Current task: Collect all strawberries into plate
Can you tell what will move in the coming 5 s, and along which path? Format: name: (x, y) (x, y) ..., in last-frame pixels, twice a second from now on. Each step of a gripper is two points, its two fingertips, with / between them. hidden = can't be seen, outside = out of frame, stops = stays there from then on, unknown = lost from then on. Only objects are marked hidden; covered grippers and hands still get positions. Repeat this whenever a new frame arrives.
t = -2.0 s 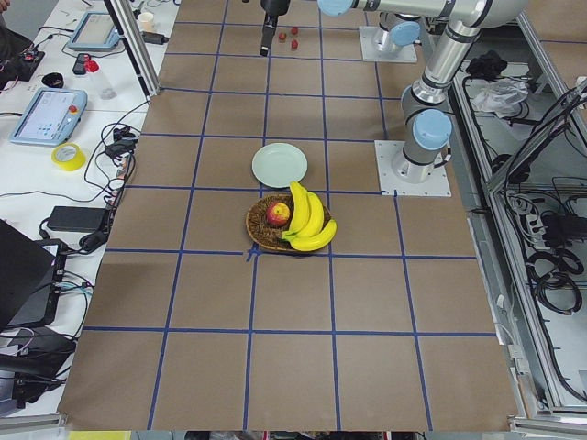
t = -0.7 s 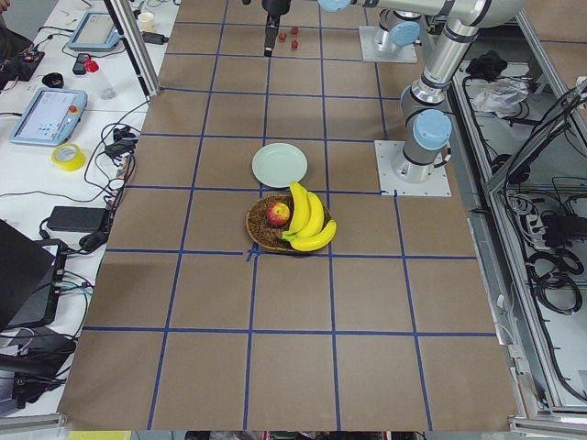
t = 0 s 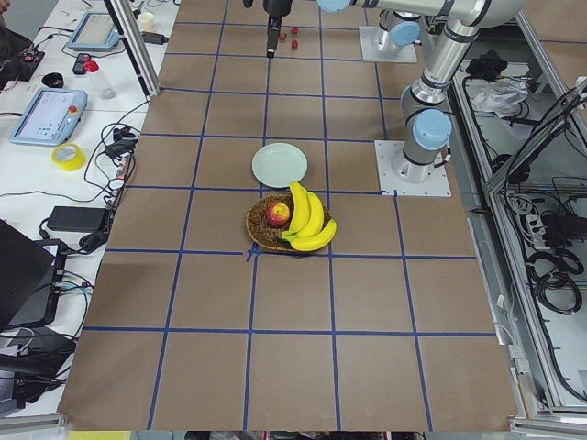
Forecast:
red strawberry: (294, 44) (294, 44) (294, 44) (294, 44) (294, 44) (294, 44) (293, 51) (288, 68) (284, 85) (283, 102) (283, 102)
robot's left gripper: (270, 58)/(271, 39) (272, 59)/(274, 40) (276, 62)/(277, 42) (276, 63)/(278, 44) (275, 63)/(277, 44) (275, 64)/(276, 45) (275, 65)/(277, 46) (275, 66)/(277, 47) (275, 67)/(277, 48) (275, 71)/(276, 53) (275, 72)/(276, 53)
robot's right gripper: outside outside (282, 2)/outside (287, 26)/(286, 16) (294, 48)/(294, 37) (297, 51)/(297, 43) (294, 48)/(295, 44) (288, 64)/(290, 60) (284, 96)/(288, 92) (283, 107)/(287, 103) (275, 94)/(283, 84)

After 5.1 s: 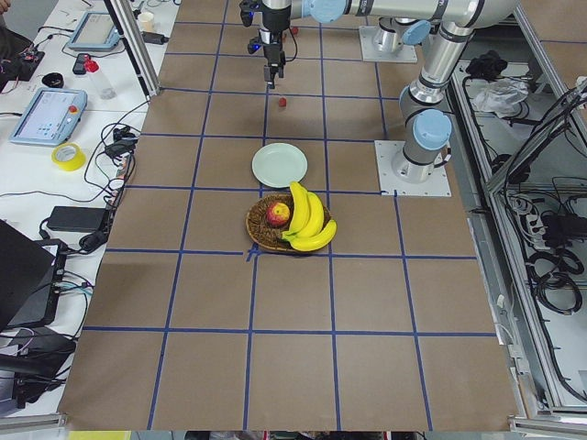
red strawberry: (283, 102) (283, 102) (283, 102) (283, 102) (283, 102) (283, 102) (282, 103) (275, 120) (268, 137) (267, 154) (268, 163)
robot's left gripper: (275, 72)/(276, 54) (267, 82)/(268, 64) (264, 91)/(264, 74) (271, 100)/(270, 84) (279, 109)/(278, 94) (283, 110)/(282, 97) (283, 108)/(283, 102) (276, 108)/(275, 102) (266, 132)/(267, 126) (269, 161)/(270, 155) (268, 168)/(270, 153)
robot's right gripper: (274, 90)/(282, 79) (269, 51)/(274, 42) (275, 31)/(276, 22) (282, 37)/(282, 28) (284, 43)/(284, 34) (285, 41)/(285, 37) (283, 46)/(284, 42) (284, 66)/(287, 63) (285, 92)/(289, 89) (288, 105)/(292, 101) (282, 97)/(290, 89)

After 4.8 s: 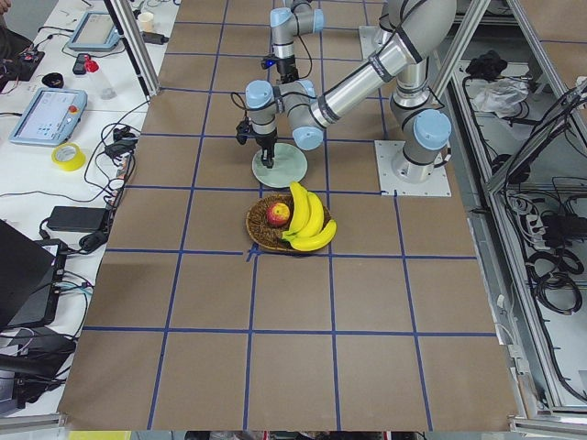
red strawberry: hidden hidden hidden (282, 102) (282, 102) (282, 102) (281, 102) (278, 103) (275, 104) (268, 117) (262, 141)
robot's left gripper: (270, 166)/(271, 158) (261, 159)/(264, 140) (261, 126)/(262, 109) (271, 103)/(271, 88) (279, 105)/(282, 91) (284, 110)/(286, 96) (283, 109)/(285, 96) (283, 108)/(284, 100) (281, 106)/(282, 101) (270, 118)/(271, 112) (263, 148)/(265, 142)
robot's right gripper: (287, 105)/(295, 98) (277, 78)/(283, 69) (280, 44)/(282, 33) (291, 29)/(291, 19) (296, 36)/(296, 26) (297, 37)/(296, 30) (295, 36)/(295, 32) (290, 49)/(292, 45) (293, 71)/(296, 68) (293, 88)/(297, 86) (291, 104)/(294, 102)

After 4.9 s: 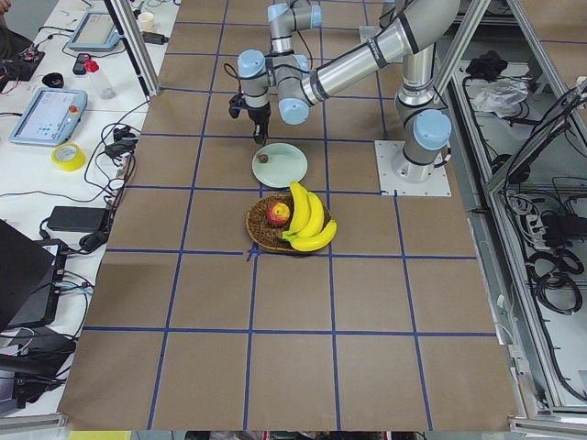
red strawberry: (260, 139) (270, 148) (280, 157) (288, 164) stops
red strawberry: hidden hidden hidden hidden hidden hidden (285, 108) (285, 108) (284, 110) (271, 124) (266, 146)
robot's left gripper: (264, 143)/(265, 136) (269, 166)/(270, 159) (267, 170)/(270, 154) (264, 144)/(265, 129) (274, 111)/(269, 98) (288, 107)/(278, 97) (293, 111)/(282, 101) (290, 112)/(283, 105) (284, 111)/(281, 106) (268, 118)/(265, 113) (267, 154)/(266, 147)
robot's right gripper: (291, 102)/(294, 100) (292, 109)/(297, 106) (283, 98)/(291, 91) (277, 62)/(282, 53) (279, 27)/(282, 15) outside outside outside stops

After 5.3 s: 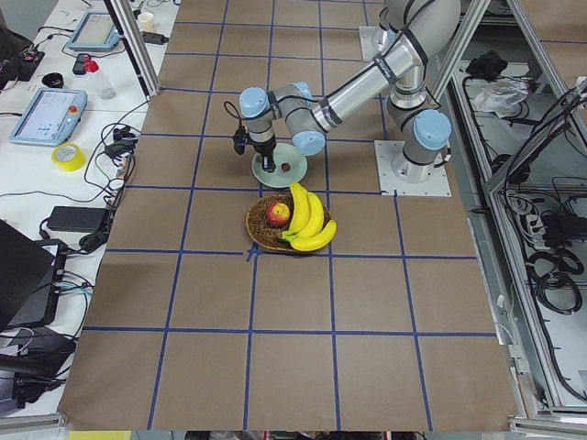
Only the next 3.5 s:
robot's left gripper: (271, 171)/(271, 164) (270, 175)/(270, 161) (263, 142)/(265, 123) (263, 91)/(266, 75) (260, 62)/(265, 47) (264, 63)/(268, 47) stops

